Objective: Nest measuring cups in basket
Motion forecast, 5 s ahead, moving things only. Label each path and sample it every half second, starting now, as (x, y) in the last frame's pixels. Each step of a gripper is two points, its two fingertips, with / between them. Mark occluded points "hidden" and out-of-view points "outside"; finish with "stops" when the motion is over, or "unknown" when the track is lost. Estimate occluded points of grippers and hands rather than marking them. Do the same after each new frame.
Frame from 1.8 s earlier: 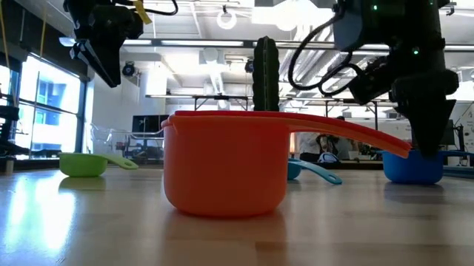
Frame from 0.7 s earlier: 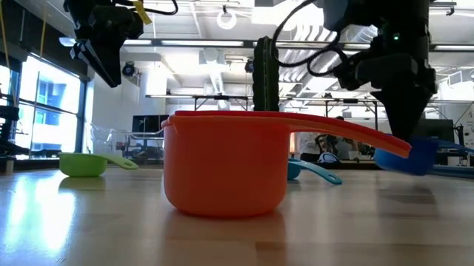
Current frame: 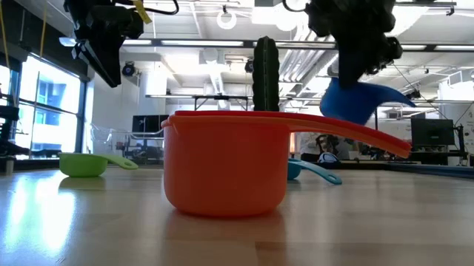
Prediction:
blue measuring cup: (355, 101) (337, 76) (313, 58) (288, 34) (270, 19) (245, 7) (237, 0) (241, 19) (253, 64) (255, 74) (253, 95)
robot's left gripper: (116, 87)/(119, 85) (115, 87)/(117, 85) (110, 86)/(111, 83) (105, 84)/(105, 80) (103, 83)/(103, 79) (94, 79)/(96, 74) (76, 72)/(80, 65) (44, 60)/(49, 53) (20, 52)/(26, 45) (27, 48)/(33, 39) (26, 48)/(33, 39)
robot's right gripper: (341, 88)/(341, 88) (322, 57)/(322, 57) (299, 36)/(299, 36) (278, 7)/(278, 7) outside outside outside outside (247, 31)/(247, 31) (247, 54)/(247, 54) (251, 61)/(252, 62)

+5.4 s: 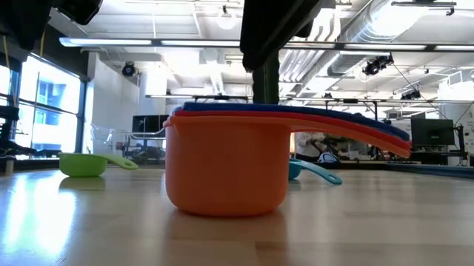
yellow measuring cup: hidden hidden hidden hidden hidden hidden hidden hidden (56, 86) (101, 59) (146, 43)
robot's left gripper: (27, 48)/(33, 39) (13, 44)/(19, 34) outside outside outside outside outside outside (46, 112)/(46, 112) (118, 86)/(118, 86) (154, 71)/(155, 71)
robot's right gripper: (248, 56)/(250, 69) (318, 87)/(317, 91) (353, 93)/(352, 94) (359, 93)/(356, 94) (359, 93)/(357, 94) (363, 92)/(360, 94) (362, 92)/(359, 93) (361, 92)/(360, 93) (365, 57)/(367, 63) outside outside

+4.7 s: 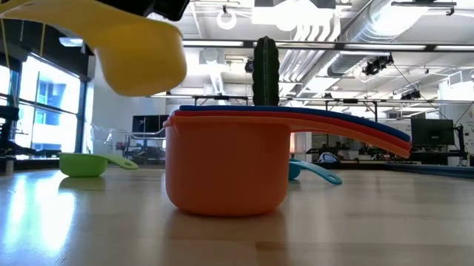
yellow measuring cup: (123, 46) (162, 41) (198, 29) (215, 22) (220, 24) (221, 30) (218, 32) (217, 20) (213, 11) (212, 0) (221, 21)
robot's left gripper: (137, 76)/(137, 76) (167, 66)/(167, 65) (197, 47)/(197, 47) (207, 39)/(207, 39) (212, 36)/(212, 36) (217, 33)/(217, 33) (216, 34)/(216, 33) (213, 26)/(213, 26) (207, 25)/(207, 25) (191, 8)/(192, 7) (190, 45)/(191, 44)
robot's right gripper: outside outside outside outside/(254, 14) (241, 7)/(259, 16) (254, 14)/(254, 15) (252, 16)/(252, 16) outside/(261, 5) outside outside outside

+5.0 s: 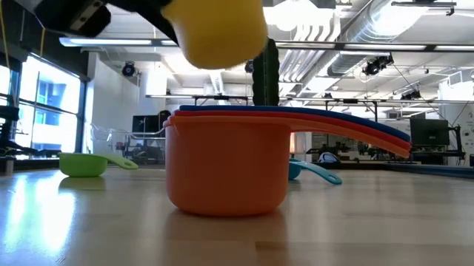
yellow measuring cup: (221, 21) (250, 53) (227, 65) (233, 92) (233, 130) (233, 130) (233, 130) (233, 130) (233, 130) (234, 131) (238, 133)
robot's left gripper: (190, 45)/(191, 44) (209, 81)/(209, 80) (182, 90)/(184, 89) (182, 98)/(193, 92) (184, 93)/(199, 84) (140, 44)/(149, 34) (108, 35)/(107, 24) (108, 81)/(103, 72) (109, 154)/(105, 147) (175, 174)/(180, 169) (206, 169)/(214, 163)
robot's right gripper: outside outside outside outside outside outside outside/(345, 15) (320, 73)/(341, 88) (325, 133)/(347, 149) (329, 153)/(356, 175) (297, 140)/(329, 167)

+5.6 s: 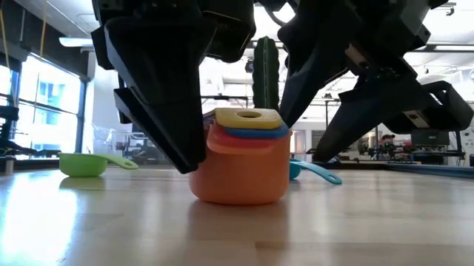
green measuring cup: (89, 164) (89, 164) (89, 164) (89, 164) (89, 164) (89, 164) (89, 164) (89, 164) (89, 164) (93, 163) (116, 141)
robot's left gripper: (193, 172)/(198, 165) (169, 118)/(170, 109) (146, 60)/(143, 52) (108, 53)/(104, 47) (85, 95)/(80, 93) (70, 131)/(60, 132) (82, 139)/(75, 140) (89, 140)/(82, 140) (82, 154)/(75, 154) (80, 166)/(74, 167) (105, 155)/(105, 155)
robot's right gripper: (278, 134)/(310, 161) (318, 152)/(354, 177) (380, 138)/(420, 157) (360, 80)/(389, 91) (304, 52)/(323, 61) (269, 30)/(282, 39) (265, 34)/(276, 43) stops

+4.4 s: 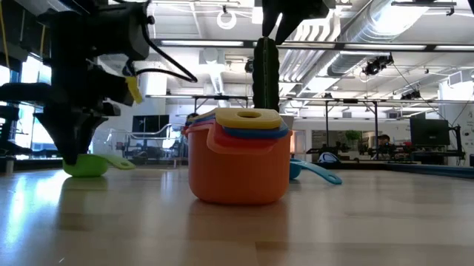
green measuring cup: (90, 165) (104, 158) (165, 73) (214, 19) (234, 23) (236, 52) (236, 73) (239, 83) (238, 126) stops
robot's left gripper: (81, 162)/(74, 164) (93, 163)/(93, 163) (157, 89)/(157, 89) (203, 4)/(202, 4) (225, 45)/(224, 45) (213, 79)/(212, 79) (213, 106)/(212, 106) (218, 105)/(208, 107) (219, 104)/(204, 107) (198, 112)/(186, 114) (159, 96)/(146, 96)
robot's right gripper: (265, 36)/(276, 44) (265, 36)/(276, 44) (262, 47)/(274, 52) (262, 55)/(275, 59) (261, 54)/(274, 59) (261, 53)/(274, 57) (260, 52)/(273, 57) (260, 52)/(273, 57) (260, 51)/(273, 57) (269, 37)/(283, 44) (304, 7)/(321, 17)

